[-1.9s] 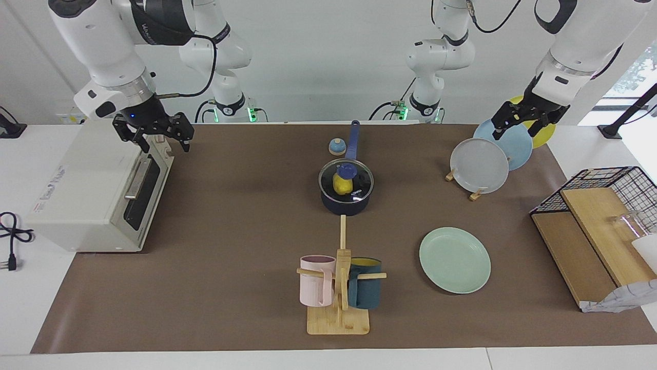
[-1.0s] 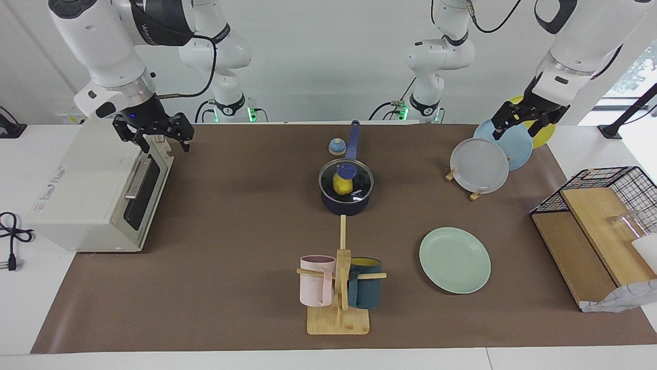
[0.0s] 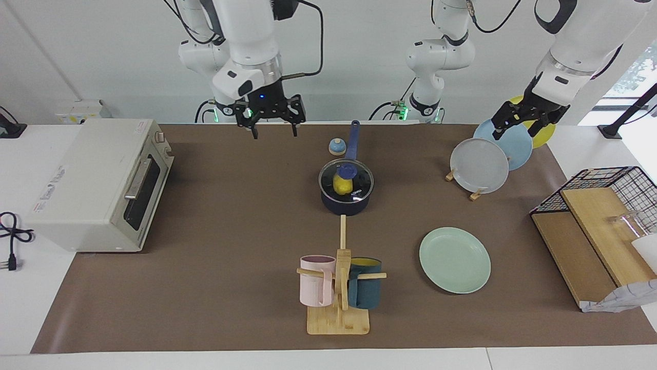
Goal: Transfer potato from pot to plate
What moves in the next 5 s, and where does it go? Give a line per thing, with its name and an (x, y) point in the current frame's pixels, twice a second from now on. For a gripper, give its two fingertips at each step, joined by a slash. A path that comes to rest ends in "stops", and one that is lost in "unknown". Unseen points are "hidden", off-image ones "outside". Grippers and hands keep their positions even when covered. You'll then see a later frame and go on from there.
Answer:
glass lid with blue knob: (346, 180) (346, 180) (346, 180) (346, 180) (346, 180) (346, 180) (346, 180) (340, 177) (279, 200) (210, 220) (199, 222)
robot's left gripper: (498, 137)/(531, 134) (498, 137)/(531, 134) (498, 137)/(531, 134) (498, 137)/(531, 134) (498, 137)/(531, 134) (498, 137)/(531, 134) (498, 137)/(531, 134) (499, 138)/(532, 135) (488, 139)/(522, 136) (433, 140)/(468, 140) (381, 154)/(413, 154)
robot's right gripper: (256, 137)/(292, 134) (327, 149)/(359, 148) (331, 160)/(360, 158) (328, 167)/(356, 165) (331, 169)/(358, 166) (333, 171)/(359, 168) (337, 172)/(355, 170) (333, 168)/(352, 166) (271, 188)/(292, 185) (188, 210)/(210, 207) (190, 214)/(211, 211)

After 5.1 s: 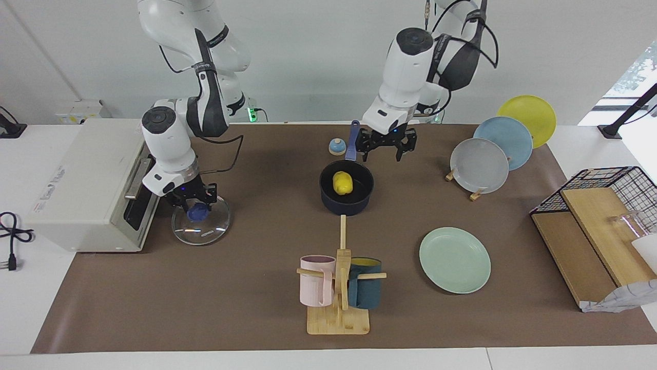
yellow potato: (343, 183) (343, 183) (343, 183) (343, 183) (343, 184) (345, 182) (349, 180) (392, 186) (445, 220) (462, 252) (458, 256)
robot's left gripper: (366, 160)/(397, 160) (338, 179)/(366, 179) (332, 180)/(359, 180) (332, 184)/(358, 184) (333, 186)/(357, 186) (336, 188)/(353, 188) (337, 181)/(356, 181) (380, 183)/(400, 182) (445, 222)/(467, 222) (452, 256)/(472, 257) (450, 255)/(470, 257)
robot's right gripper: (189, 211)/(209, 209) (190, 208)/(210, 206) (176, 205)/(207, 203) (147, 162)/(184, 162) (133, 136)/(171, 138) (127, 135)/(165, 137) stops

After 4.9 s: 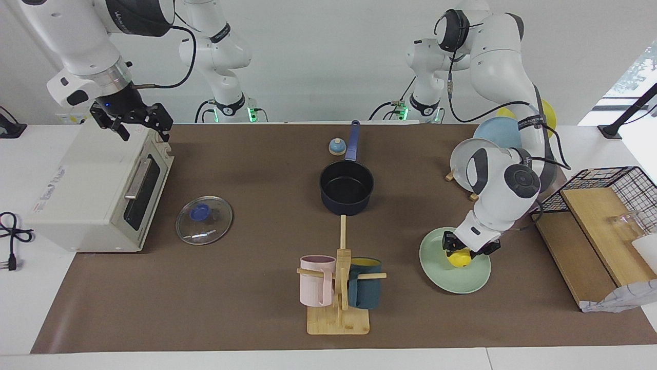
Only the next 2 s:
robot's left gripper: (450, 255)/(470, 257) (451, 253)/(482, 257) (472, 225)/(508, 228) (493, 153)/(531, 155) (483, 134)/(519, 133)
robot's right gripper: (129, 138)/(166, 139) (129, 138)/(166, 139) (130, 138)/(168, 139) (131, 138)/(168, 139) (142, 137)/(179, 137)

